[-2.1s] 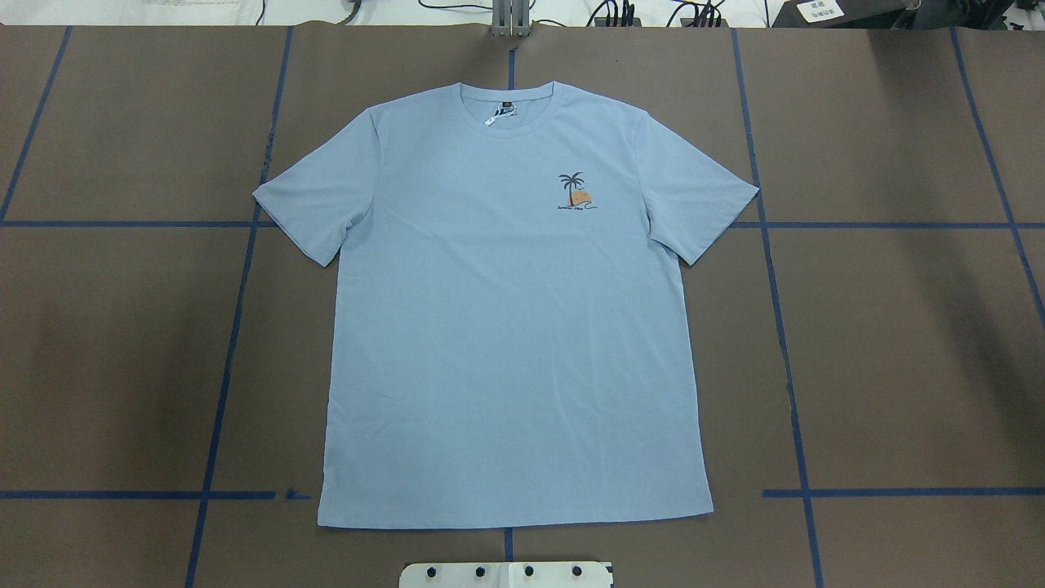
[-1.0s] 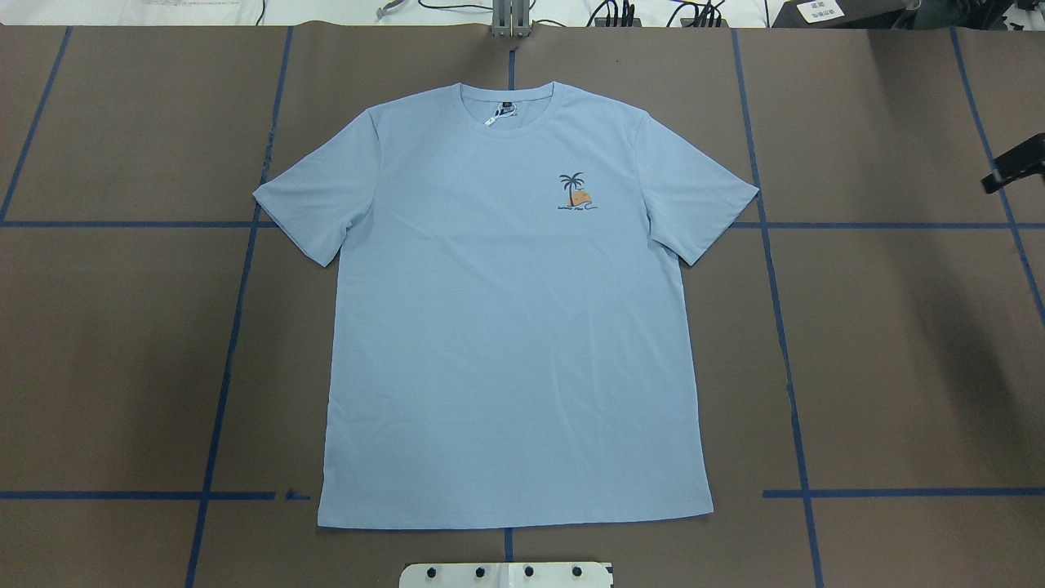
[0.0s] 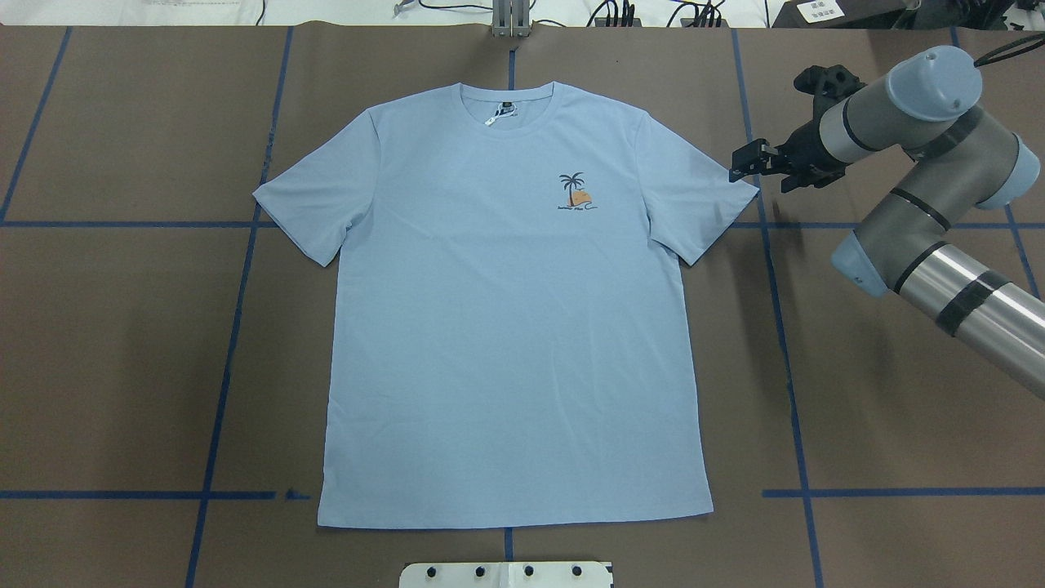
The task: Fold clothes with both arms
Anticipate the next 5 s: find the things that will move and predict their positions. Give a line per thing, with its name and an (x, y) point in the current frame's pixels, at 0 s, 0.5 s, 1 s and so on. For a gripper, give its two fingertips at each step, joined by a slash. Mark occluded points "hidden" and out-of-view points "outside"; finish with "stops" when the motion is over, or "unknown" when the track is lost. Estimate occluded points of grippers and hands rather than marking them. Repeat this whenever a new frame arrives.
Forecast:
robot's left gripper: outside outside outside outside outside outside outside (175, 148)/(222, 141) (230, 121)/(278, 116) (234, 146)/(282, 142) (232, 169)/(281, 165)
robot's right gripper: (730, 178)/(778, 188) (729, 180)/(772, 188) (736, 186)/(766, 193) (743, 189)/(743, 189) (629, 168)/(629, 168) (560, 157)/(560, 157) (522, 146)/(553, 160) (561, 121)/(611, 147) (639, 104)/(686, 132) (680, 110)/(725, 139) (688, 117)/(734, 145)

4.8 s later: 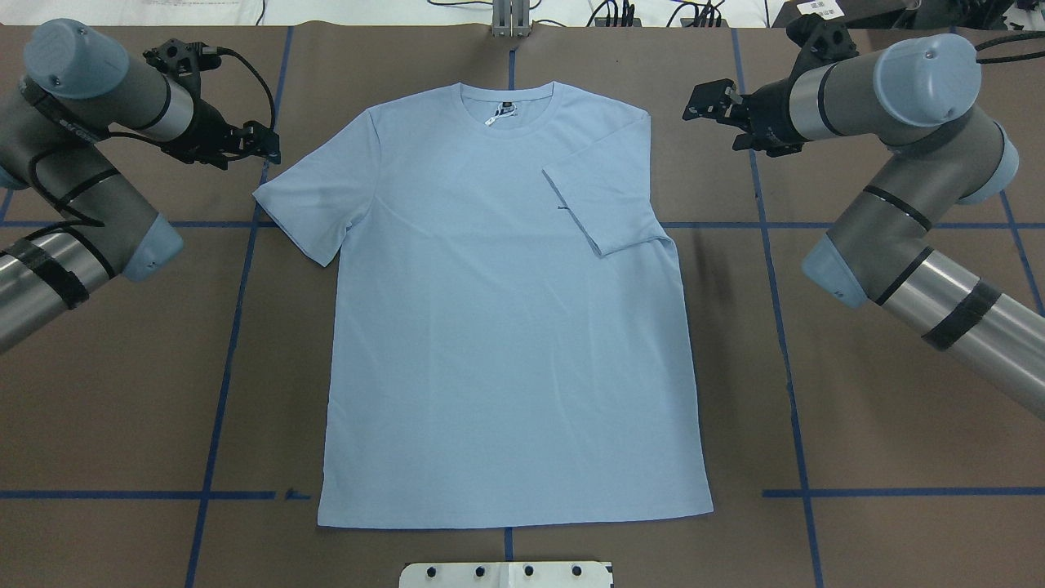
robot's left gripper: (230, 162)/(279, 158) (245, 184)/(291, 180) (245, 190)/(289, 188) (249, 193)/(288, 191) (259, 197)/(286, 195) (285, 190)/(286, 190) (341, 177)/(342, 177) (438, 188)/(439, 188) (454, 185)/(456, 184) (431, 217)/(475, 200) (399, 244)/(443, 228)
robot's right gripper: (686, 115)/(732, 143) (690, 120)/(736, 147) (692, 122)/(738, 149) (691, 123)/(737, 150) (691, 122)/(737, 149) (692, 123)/(738, 150) (716, 123)/(762, 148) (753, 123)/(801, 146) (739, 129)/(786, 151) (666, 183)/(711, 214) (611, 336)/(665, 373)

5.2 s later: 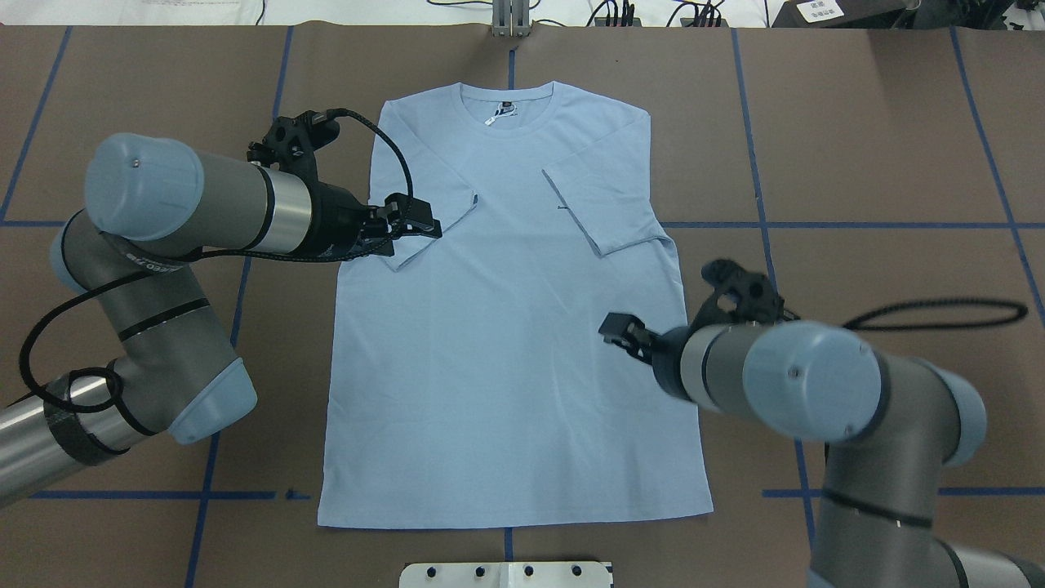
robot's left gripper: (391, 249)/(435, 232) (386, 248)/(431, 231) (386, 249)/(432, 231) (386, 249)/(431, 231) (389, 252)/(436, 232) (382, 378)/(436, 360) (329, 470)/(383, 447) (314, 496)/(364, 476) (304, 511)/(353, 493) (308, 523)/(349, 509) (310, 523)/(344, 511)
robot's right gripper: (622, 416)/(675, 453) (672, 482)/(718, 518) (683, 491)/(726, 524) (693, 498)/(712, 512) (696, 504)/(697, 505) stops

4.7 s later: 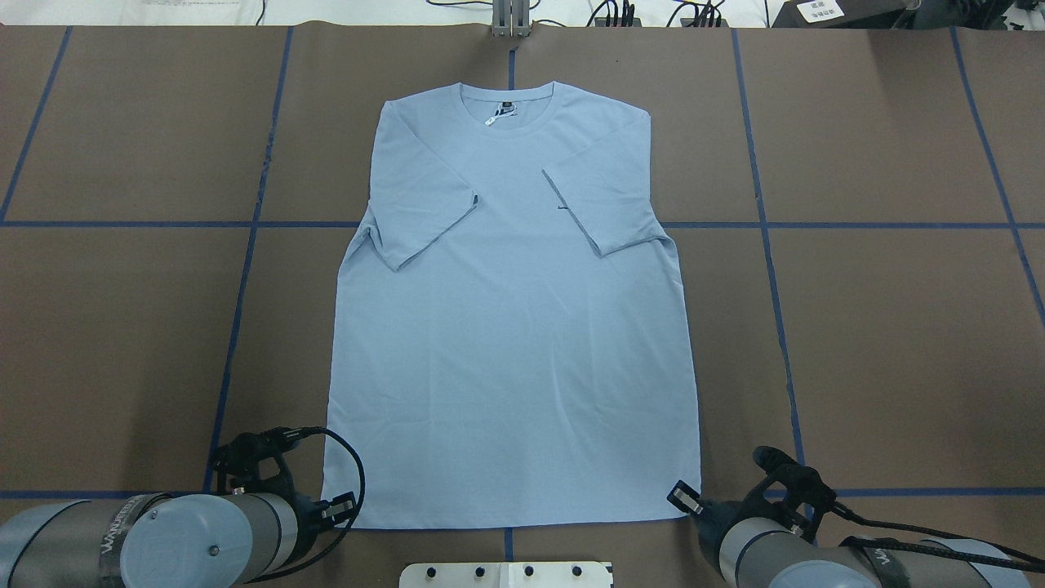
light blue T-shirt: (513, 314) (513, 314) (513, 314) (517, 318) (520, 324) (516, 294) (513, 238) (511, 220) (510, 211) stops
robot's left gripper: (308, 523)/(347, 510) (311, 523)/(343, 511) (330, 519)/(331, 518) (344, 534)/(344, 534) (357, 517)/(357, 516) (356, 346)/(357, 346) (330, 227)/(330, 227) (329, 173)/(329, 173) (336, 134)/(336, 134) (343, 121)/(343, 121) (345, 118)/(346, 117)
robot's right gripper: (691, 503)/(692, 503) (692, 502)/(693, 503) (692, 502)/(693, 502) (712, 510)/(714, 511) (709, 466)/(710, 467) (677, 315)/(678, 316) (691, 192)/(692, 192) (676, 136)/(677, 136) (661, 121)/(662, 122) (667, 122)/(668, 123) (669, 125)/(670, 126)

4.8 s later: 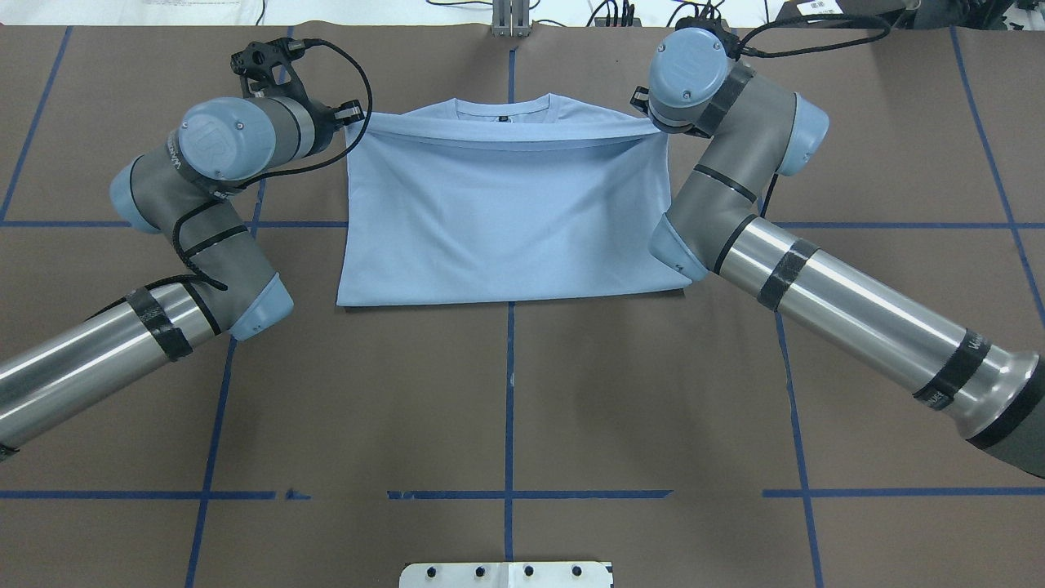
light blue T-shirt: (511, 204) (512, 204) (513, 204) (513, 204) (513, 204) (513, 204) (513, 204) (513, 204) (529, 225) (564, 278) (622, 402)
robot's left gripper: (343, 118)/(344, 118) (345, 117)/(346, 116) (333, 116)/(347, 112) (339, 107)/(353, 103) (337, 109)/(351, 105) (335, 110)/(349, 106) (335, 112)/(348, 107) (334, 112)/(348, 108) (334, 112)/(348, 108) (365, 122)/(380, 117) (380, 164)/(407, 157)
robot's right gripper: (669, 124)/(670, 125) (669, 128)/(670, 128) (657, 131)/(675, 139) (667, 198)/(698, 215) (677, 263)/(707, 286) (674, 274)/(703, 296) (674, 273)/(700, 292) (679, 276)/(681, 278) (683, 288)/(685, 289) (709, 447)/(711, 448) outside

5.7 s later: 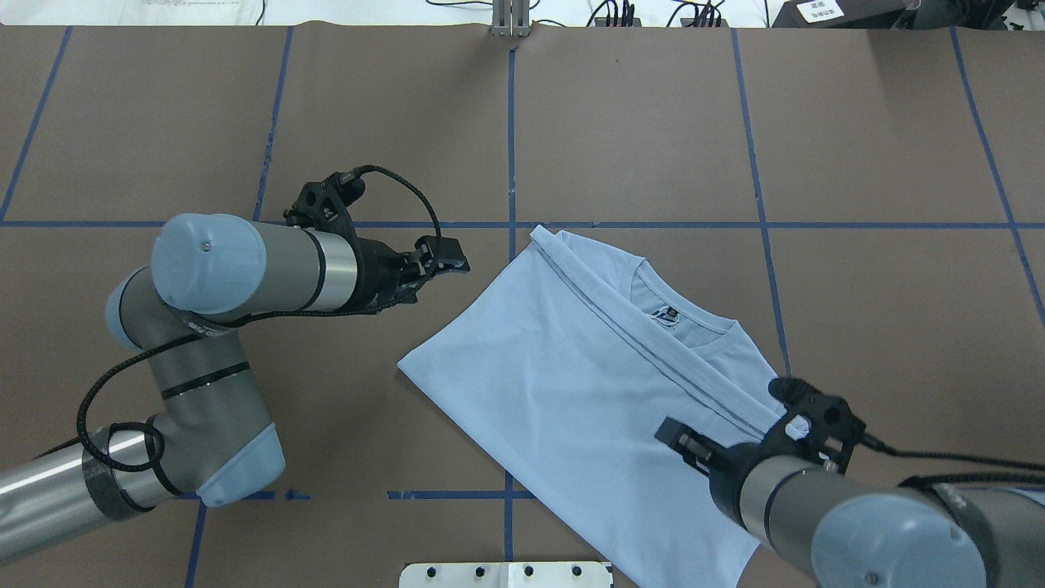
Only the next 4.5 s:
light blue T-shirt: (622, 405) (622, 405) (622, 405) (622, 405) (564, 370) (503, 309) (467, 257) stops
robot's left gripper: (414, 280)/(463, 252) (403, 350)/(452, 325) (397, 371)/(439, 351) (402, 367)/(428, 356) (387, 302)/(389, 302) (354, 154)/(355, 153) (387, 81)/(390, 80) (364, 90)/(389, 78) (362, 108)/(386, 96) (359, 111)/(383, 99)
robot's right gripper: (669, 438)/(718, 471) (664, 323)/(723, 359) (657, 309)/(713, 342) (657, 306)/(713, 339) (662, 282)/(717, 315) (640, 240)/(688, 272) (608, 223)/(655, 255) (557, 244)/(609, 273) (506, 335)/(568, 334) (500, 372)/(555, 350)

